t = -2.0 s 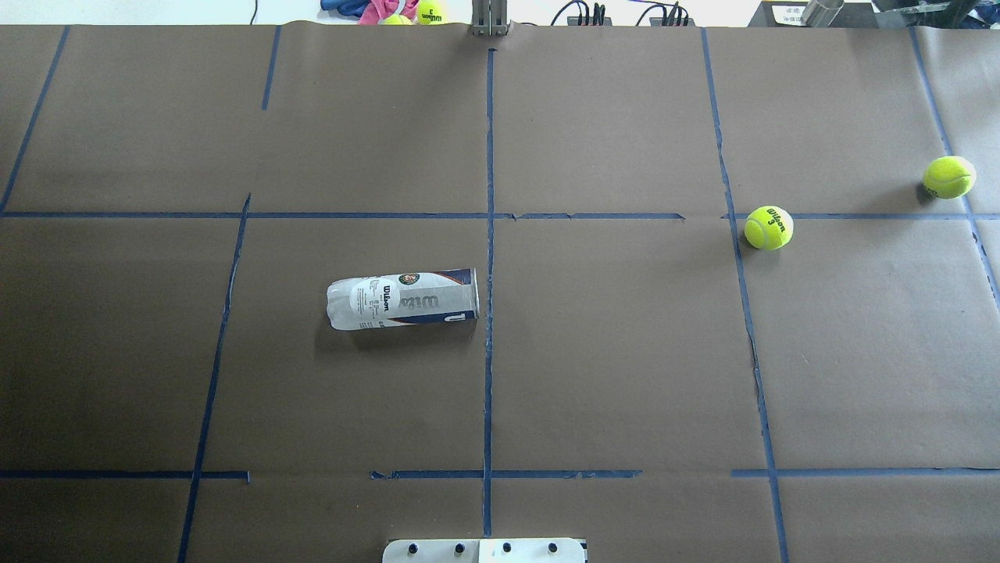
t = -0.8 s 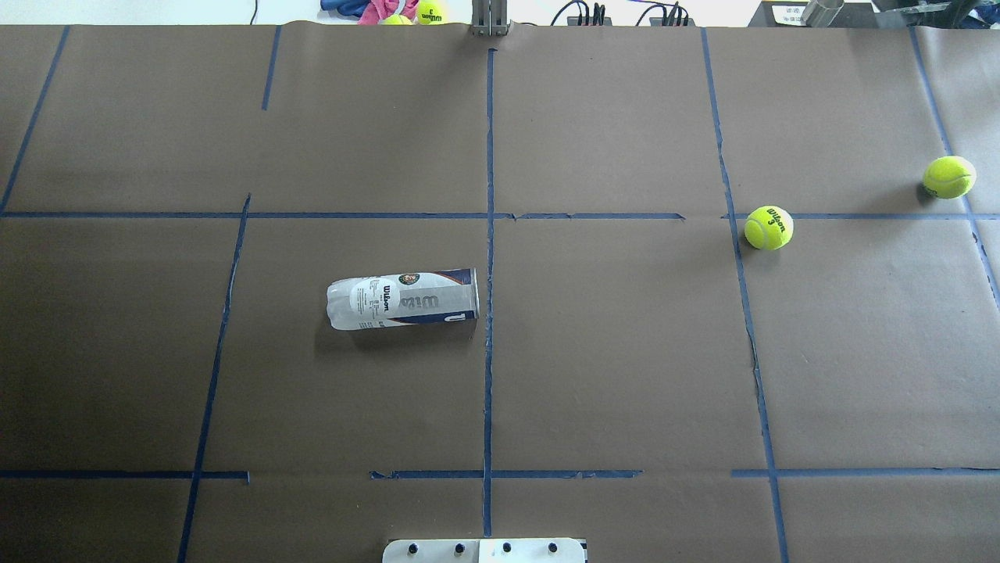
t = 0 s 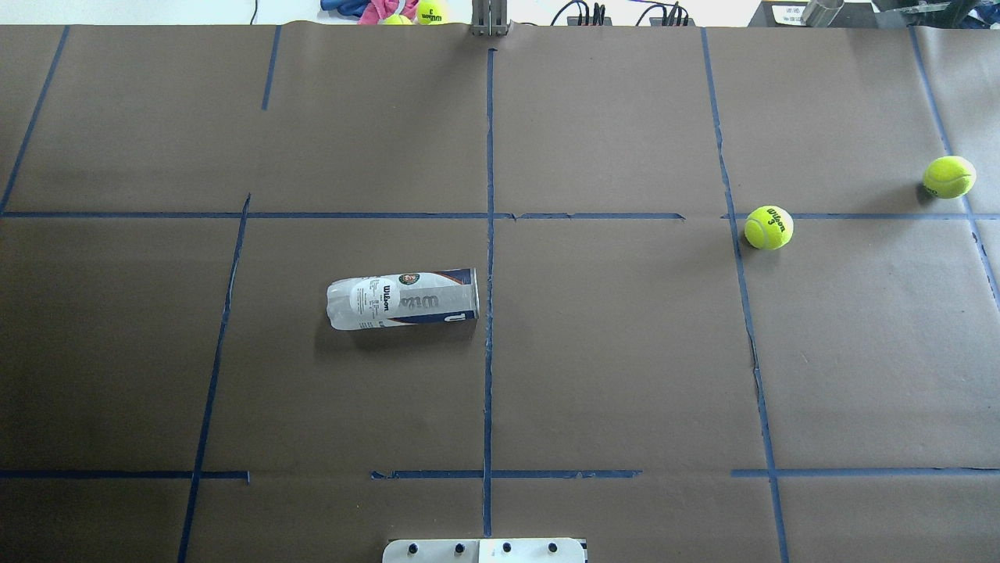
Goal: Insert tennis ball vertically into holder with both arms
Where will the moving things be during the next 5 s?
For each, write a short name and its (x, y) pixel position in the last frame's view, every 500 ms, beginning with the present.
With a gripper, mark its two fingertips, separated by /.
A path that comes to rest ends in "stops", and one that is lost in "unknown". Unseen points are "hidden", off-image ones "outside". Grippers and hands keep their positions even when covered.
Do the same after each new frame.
robot's left gripper: outside outside (47, 169)/(73, 200) (193, 177)/(215, 218) (328, 228)/(353, 271) (413, 232)/(438, 285) (434, 247)/(450, 306) (447, 265)/(458, 325) (459, 270)/(464, 330) stops

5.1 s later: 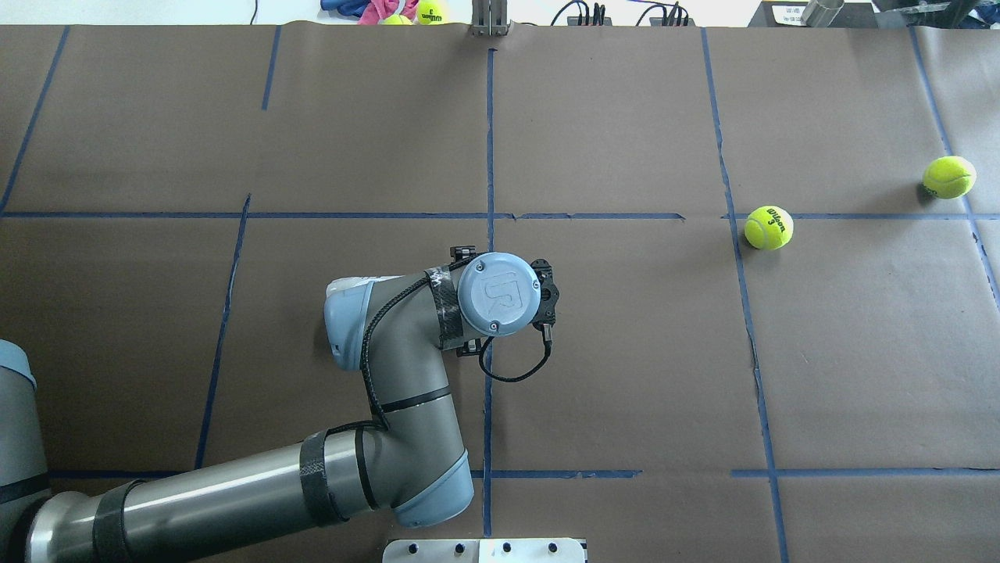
clear tennis ball can: (402, 299) (402, 299) (403, 298) (412, 291) (428, 275) hidden (525, 218) (515, 225) (499, 244) (490, 258) (489, 262)
robot's left gripper: (455, 274)/(458, 331) (452, 272)/(455, 328) (449, 275)/(452, 326) (456, 273)/(459, 319) (492, 228)/(502, 277) (534, 186)/(559, 236) (541, 158)/(577, 206) (510, 176)/(549, 218) (498, 195)/(536, 235) (487, 212)/(524, 251) (487, 215)/(523, 255)
robot's right gripper: outside outside outside outside outside outside (947, 218)/(994, 209) (891, 205)/(935, 196) (833, 181)/(882, 176) (796, 182)/(847, 173) (778, 201)/(827, 191)

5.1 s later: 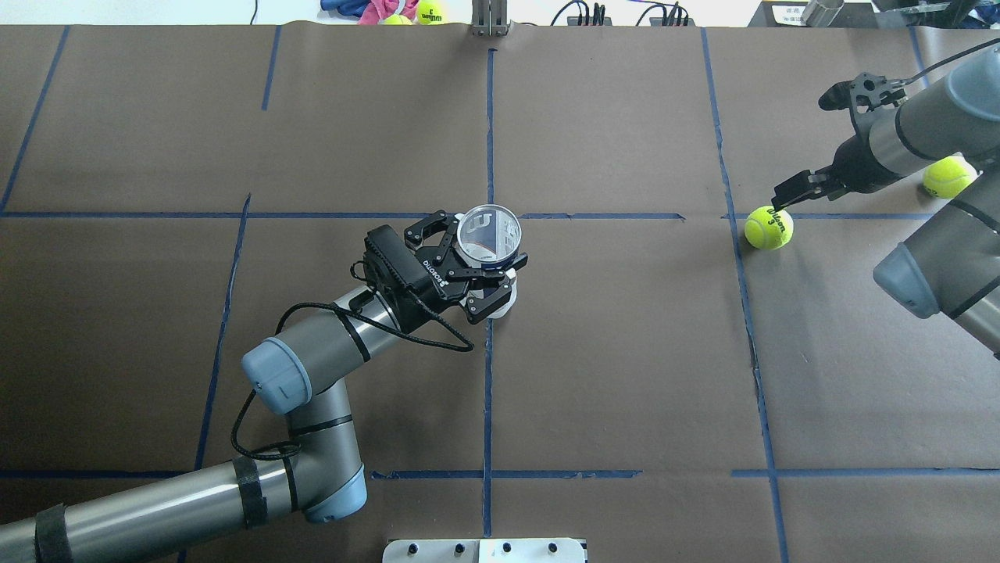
yellow tennis ball: (767, 228) (767, 228) (767, 228) (756, 219) (703, 196) (610, 197) (523, 211) (489, 208) (487, 227) (490, 256) (494, 286)
robot's right gripper: (775, 204)/(824, 194) (748, 224)/(796, 212) (741, 237)/(789, 223) (738, 228)/(776, 216) (676, 186)/(716, 180) (576, 191)/(624, 199) (490, 200)/(540, 212) (458, 197)/(508, 209) (456, 201)/(511, 213) (453, 198)/(524, 213) (569, 180)/(634, 184)

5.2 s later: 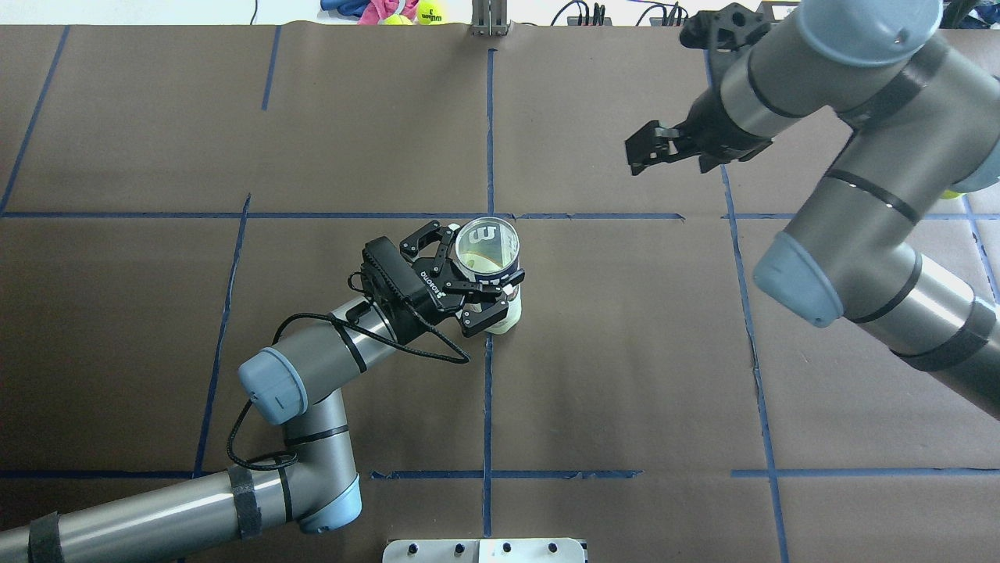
yellow tennis ball: (948, 177) hidden hidden hidden (948, 177) (948, 177) (931, 161) (912, 145) (870, 141) (715, 201) (561, 252)
robot's left gripper: (480, 226)/(521, 271) (487, 237)/(527, 283) (492, 242)/(532, 289) stops
robot's right gripper: (632, 171)/(694, 168) (752, 163)/(812, 151) (857, 149)/(915, 131) (915, 164)/(970, 144) (924, 178)/(976, 154) (923, 187)/(975, 159) (925, 193)/(972, 165) (907, 171)/(941, 151) (841, 148)/(881, 131) (687, 208)/(731, 203) (517, 259)/(565, 266)

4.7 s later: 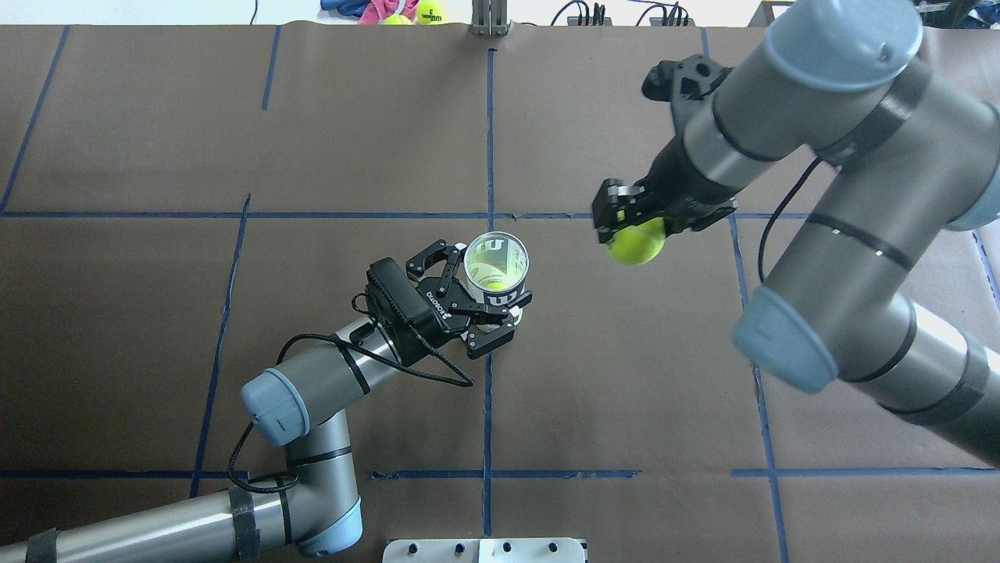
yellow tennis ball: (634, 236) (506, 264) (499, 260) (498, 264) (500, 277) stops
robot's left gripper: (488, 245)/(529, 292) (488, 245)/(529, 293) (488, 246)/(529, 293) (489, 247)/(529, 295) (491, 245)/(533, 293) (498, 234)/(542, 284) (492, 199)/(538, 250) (466, 139)/(520, 184) (367, 62)/(425, 91) (295, 33)/(353, 51) (175, 42)/(229, 50)
robot's right gripper: (605, 236)/(652, 236) (478, 256)/(526, 266) (464, 250)/(512, 261) (461, 244)/(526, 259) (465, 231)/(534, 247) (493, 170)/(562, 192) (570, 95)/(636, 125) (662, 61)/(725, 91) (714, 42)/(775, 71) (739, 33)/(800, 59) (783, 26)/(844, 46)

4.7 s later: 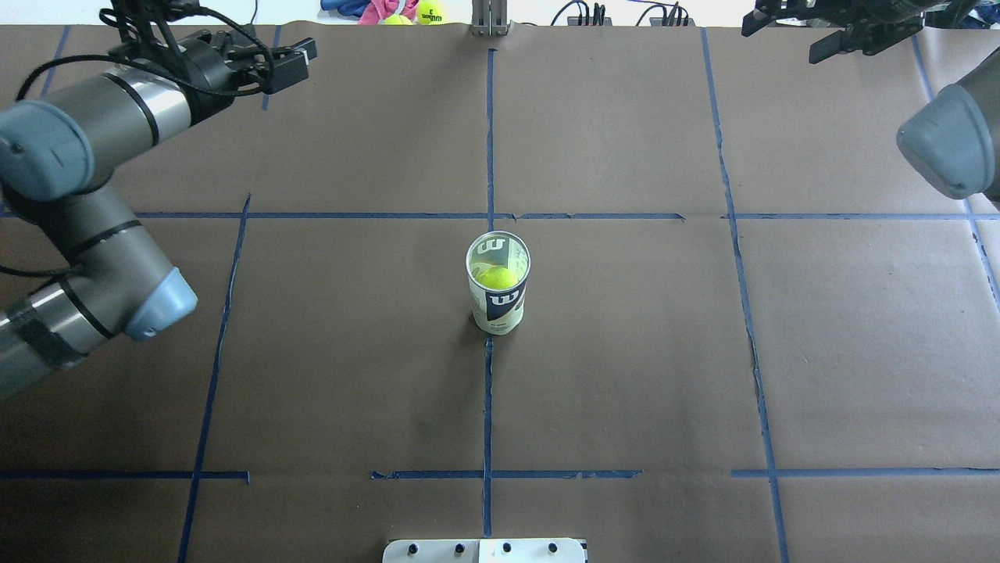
robot's left gripper: (252, 35)/(308, 48) (111, 53)/(165, 60) outside/(39, 115) outside outside outside outside outside outside outside outside
robot's right gripper: (749, 31)/(811, 55) (820, 21)/(878, 38) (898, 38)/(954, 45) (986, 108)/outside outside outside outside outside outside outside outside

